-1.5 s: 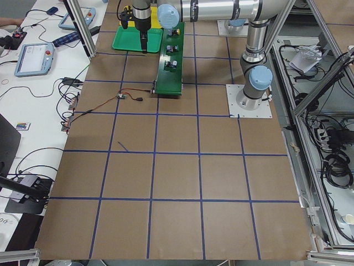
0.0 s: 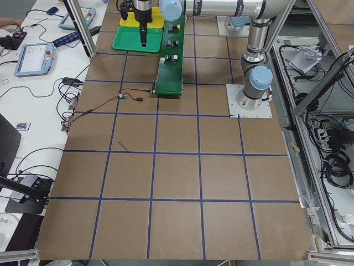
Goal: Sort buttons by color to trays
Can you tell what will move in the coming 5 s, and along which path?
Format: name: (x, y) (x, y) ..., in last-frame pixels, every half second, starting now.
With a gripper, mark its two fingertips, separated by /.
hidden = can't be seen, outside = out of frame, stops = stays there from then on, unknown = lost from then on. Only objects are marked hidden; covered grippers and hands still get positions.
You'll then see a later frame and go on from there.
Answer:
green push button: (173, 44) (173, 42) (173, 41) (173, 39) (173, 37) (174, 36) (174, 34) (174, 33) (174, 31) (174, 30) (174, 28)
green push button: (171, 58) (172, 56) (172, 55) (172, 53) (172, 51) (173, 50) (173, 48) (173, 47) (173, 45) (173, 43) (173, 42)
robot's left gripper: (144, 47)/(144, 35) (143, 44)/(143, 32) (143, 45)/(143, 33) (146, 44)/(146, 32) (154, 46)/(154, 34) (153, 47)/(153, 35) (152, 44)/(152, 32) stops
robot's right gripper: (167, 16)/(166, 9) (172, 20)/(172, 14) (173, 24)/(172, 18) (172, 27)/(171, 23) (164, 21)/(164, 19) (148, 13)/(148, 10) (148, 12)/(147, 9) (154, 10)/(153, 4) (168, 12)/(166, 6) (175, 19)/(174, 12) (174, 25)/(173, 17)

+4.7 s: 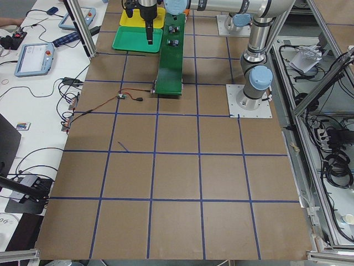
green push button: (174, 29) (174, 28) (174, 27) hidden hidden hidden hidden (142, 35) stops
green push button: (173, 43) (173, 41) (173, 40) (173, 39) (174, 37) (174, 36) (174, 34) (174, 33) (174, 32) (174, 31) (170, 32)
robot's right gripper: (175, 21)/(174, 13) (174, 27)/(172, 19) (173, 29)/(172, 22) (173, 30)/(172, 23) (170, 27)/(169, 24) (148, 23)/(148, 19) (142, 25)/(141, 20) (150, 25)/(149, 17) (168, 27)/(167, 20) (176, 33)/(175, 26) (175, 33)/(175, 29)

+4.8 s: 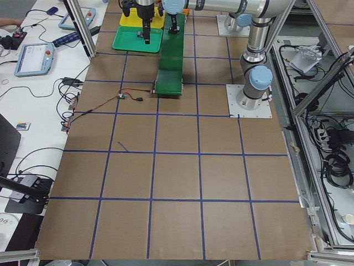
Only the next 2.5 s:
green push button: (174, 30) (163, 34) (151, 38) (142, 42) stops
robot's right gripper: (176, 34)/(175, 28) (172, 31)/(171, 27) (150, 30)/(149, 27) (145, 29)/(144, 23) (152, 11)/(151, 4) outside

